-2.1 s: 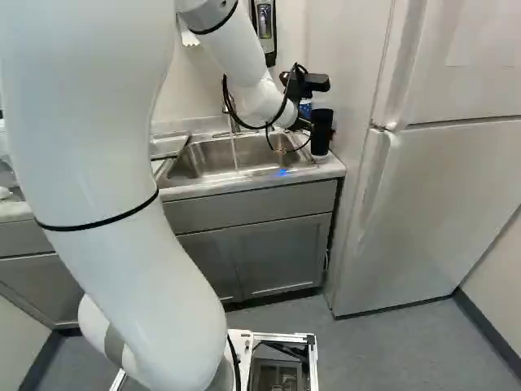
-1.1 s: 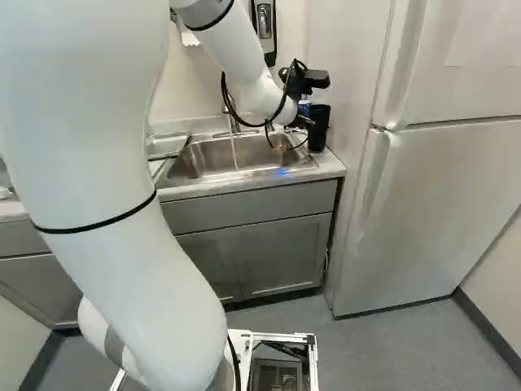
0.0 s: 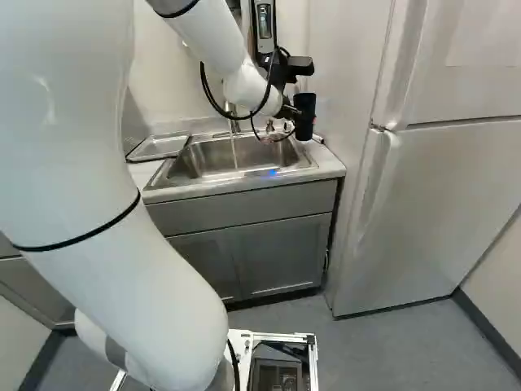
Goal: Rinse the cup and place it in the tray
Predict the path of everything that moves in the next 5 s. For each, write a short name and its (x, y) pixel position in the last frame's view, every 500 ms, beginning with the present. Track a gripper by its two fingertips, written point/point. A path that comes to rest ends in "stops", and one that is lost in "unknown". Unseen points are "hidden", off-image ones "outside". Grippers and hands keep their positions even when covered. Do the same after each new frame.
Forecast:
dark blue cup: (304, 116) (298, 116) (293, 117) (287, 120) (279, 124) (271, 127) (264, 131) (255, 132) (250, 134) (244, 140) (240, 145)
robot gripper: (300, 109)/(313, 117) (292, 110)/(308, 117) (287, 112)/(303, 118) (279, 114)/(296, 120) (270, 120)/(289, 123) (262, 125)/(282, 126) (254, 129)/(274, 128) (245, 133)/(265, 129) (240, 134)/(260, 130) (234, 138)/(254, 136) (230, 143)/(251, 141)

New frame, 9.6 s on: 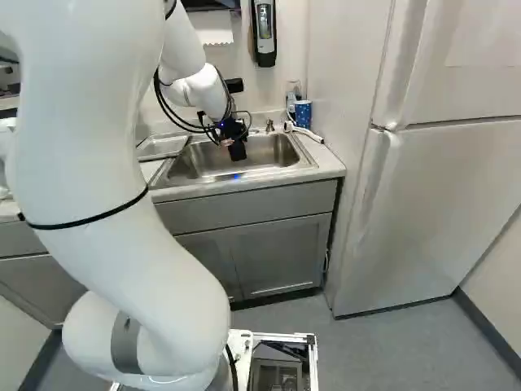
dark blue cup: (235, 139) (235, 139) (235, 139) (235, 139) (235, 139) (235, 139) (235, 140) (233, 140) (222, 141) (208, 142) (203, 131)
robot gripper: (225, 138)/(246, 135) (225, 138)/(246, 135) (225, 138)/(246, 135) (225, 138)/(246, 135) (225, 138)/(246, 135) (225, 138)/(246, 135) (225, 138)/(245, 135) (223, 138)/(244, 136) (213, 140)/(233, 137) (199, 142)/(220, 138) (194, 132)/(215, 127)

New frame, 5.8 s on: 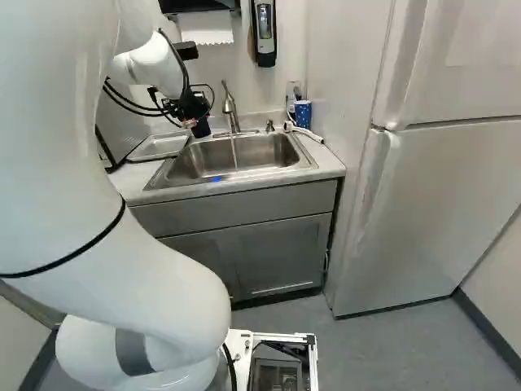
dark blue cup: (195, 115) (192, 110) (189, 106) stops
robot gripper: (186, 116)/(208, 111) (183, 112)/(204, 106) (179, 108)/(200, 102) (176, 108)/(197, 102) (175, 106)/(196, 104) (175, 104)/(196, 107) (176, 101)/(196, 110) (179, 98)/(195, 112) (183, 95)/(193, 114) (186, 95)/(190, 115) (188, 94)/(188, 115)

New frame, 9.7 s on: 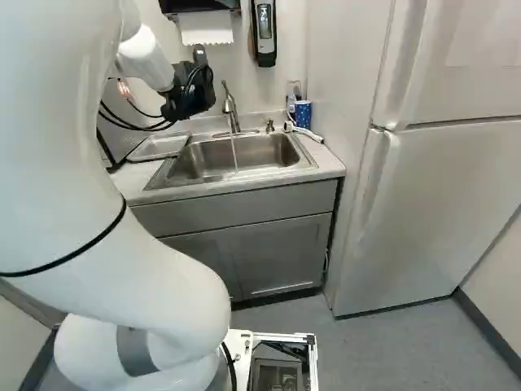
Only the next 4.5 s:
dark blue cup: (186, 103) (186, 104) (185, 105) (185, 106) (184, 106) (184, 106) (184, 106) (174, 105) (164, 100) (157, 101)
robot gripper: (188, 94)/(188, 115) (184, 95)/(191, 114) (181, 96)/(194, 113) (179, 98)/(195, 111) (176, 101)/(196, 109) (175, 103)/(196, 106) (174, 105)/(195, 104) (165, 104)/(186, 103) (155, 99)/(176, 99) (148, 100)/(169, 100)

